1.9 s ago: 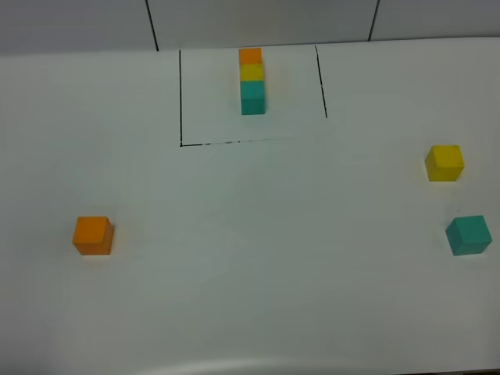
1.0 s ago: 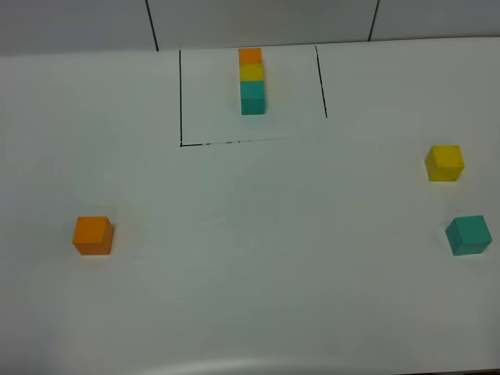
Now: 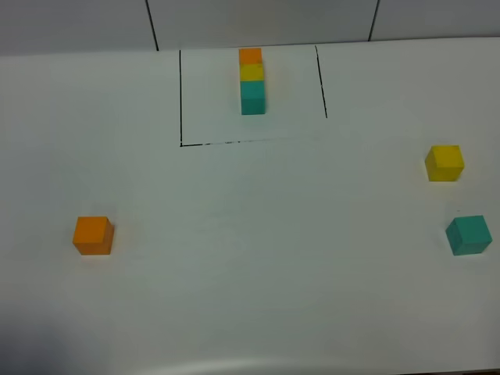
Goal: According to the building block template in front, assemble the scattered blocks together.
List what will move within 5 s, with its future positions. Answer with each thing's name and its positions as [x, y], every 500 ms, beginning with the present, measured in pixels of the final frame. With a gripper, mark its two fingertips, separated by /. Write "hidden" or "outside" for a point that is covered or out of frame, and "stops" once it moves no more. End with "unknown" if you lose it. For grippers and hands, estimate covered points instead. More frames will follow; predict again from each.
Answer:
orange cube: [94, 236] [94, 236] [94, 236] [95, 235] [95, 235] [138, 205] [179, 186] [218, 183] [256, 180] [264, 182] [265, 184]
left gripper: outside [59, 250]/[5, 272] [106, 246]/[32, 248] [106, 246]/[57, 247] [107, 246]/[73, 246] [149, 205]/[124, 217] [187, 178]/[171, 199] [220, 174]/[212, 197] [254, 169]/[253, 196] [261, 171]/[261, 197] [261, 164]/[262, 202]

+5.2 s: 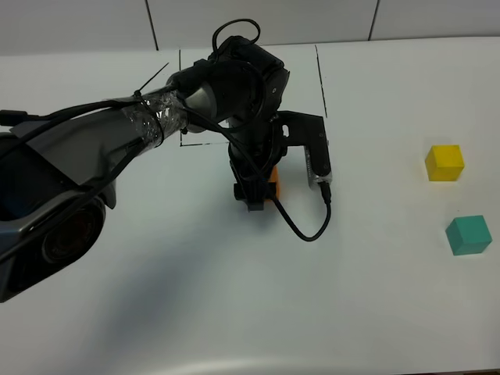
left gripper: [260, 158]/[262, 205] [248, 126]/[251, 160] [151, 99]/[127, 91] [57, 96]/[21, 92] outside outside outside outside outside outside outside

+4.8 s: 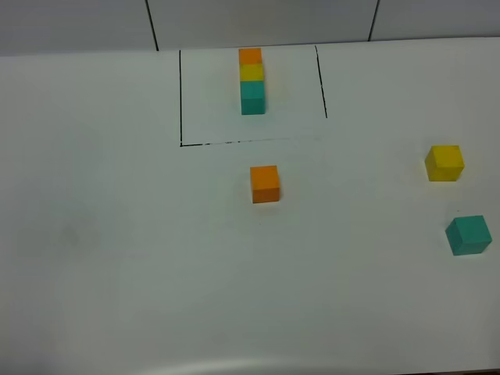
yellow cube: [445, 163] [445, 163] [445, 163] [445, 163] [445, 163] [445, 163] [444, 164] [394, 183] [329, 171] [308, 177] [295, 182]
right gripper: outside outside outside [467, 183]/[496, 183] [431, 163]/[491, 155] [419, 167]/[480, 159] [428, 173]/[465, 162] [391, 196]/[399, 172] [333, 186]/[332, 159] [312, 191]/[310, 165] [298, 196]/[296, 170]

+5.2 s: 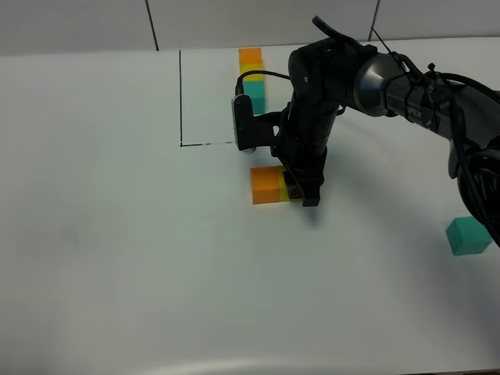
teal cube: [469, 235] [469, 235] [469, 235] [469, 235] [469, 235] [469, 235] [469, 234] [452, 227] [410, 207] [372, 195] [351, 180]
right gripper: [295, 198]/[293, 171] [293, 198]/[294, 171] [300, 190]/[301, 149] [397, 201]/[387, 175] [449, 221]/[459, 208] [462, 240]/[497, 232] [460, 244]/[487, 235] [444, 239]/[466, 225] [403, 219]/[416, 197] [372, 210]/[375, 183] [355, 195]/[349, 169]

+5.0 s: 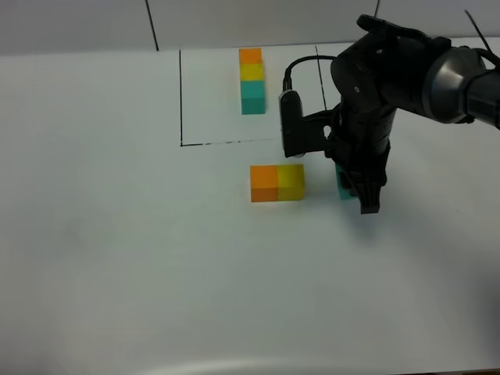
teal cube: [352, 180] [340, 179] [329, 178] [323, 180] [320, 181] stops
right gripper: [355, 195]/[350, 170] [344, 194]/[341, 168] [333, 193]/[331, 167] [327, 194]/[326, 168] [323, 196]/[323, 170] [321, 196]/[320, 170] [320, 196]/[320, 170] [324, 202]/[323, 160] [362, 193]/[359, 152] [407, 209]/[400, 172] [447, 224]/[435, 192]

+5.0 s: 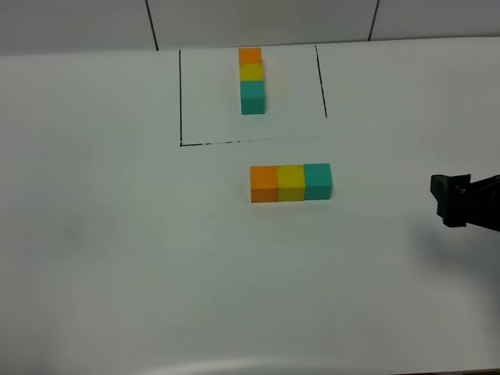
orange cube: [264, 184] [264, 184] [264, 184] [264, 184] [264, 184] [263, 171] hidden hidden hidden hidden [282, 170]
teal cube: [318, 181] [318, 181] [318, 181] [318, 181] [318, 181] [314, 186] [305, 193] [296, 203] [291, 213] stops
right gripper: [449, 224]/[437, 191] [425, 223]/[413, 203] [334, 205]/[338, 161] [312, 205]/[316, 162] [291, 205]/[294, 162] [283, 194]/[296, 165] [278, 187]/[303, 172] [276, 189]/[309, 183] [272, 199]/[305, 194] [264, 196]/[306, 188] [247, 184]/[313, 169]

